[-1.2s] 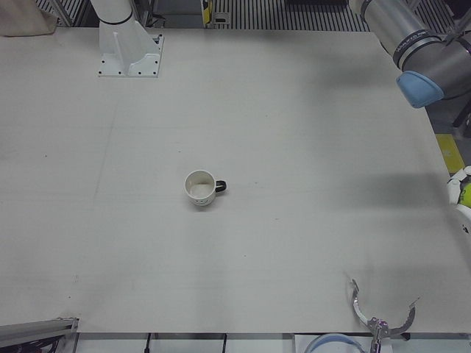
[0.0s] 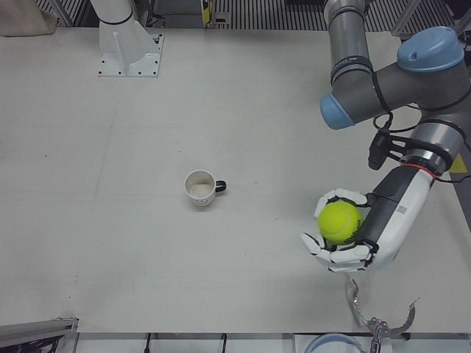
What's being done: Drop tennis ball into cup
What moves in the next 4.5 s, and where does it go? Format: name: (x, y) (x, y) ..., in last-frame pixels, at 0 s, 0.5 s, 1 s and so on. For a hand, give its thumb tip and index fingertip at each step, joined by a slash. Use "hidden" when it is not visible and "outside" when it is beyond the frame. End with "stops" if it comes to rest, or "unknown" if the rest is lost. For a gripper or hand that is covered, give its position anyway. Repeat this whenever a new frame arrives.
yellow tennis ball: (340, 222) (280, 179) (239, 159) (209, 153) (201, 155) (200, 159) (199, 171) (198, 184) (200, 187) (201, 190)
five-fingered robot hand: (316, 215)/(302, 235) (270, 168)/(250, 184) (235, 146)/(213, 159) (208, 140)/(186, 151) (201, 139)/(173, 167) (200, 140)/(164, 191) (199, 135)/(162, 200) (215, 136)/(191, 213) (283, 164)/(301, 257) (350, 191)/(411, 301)

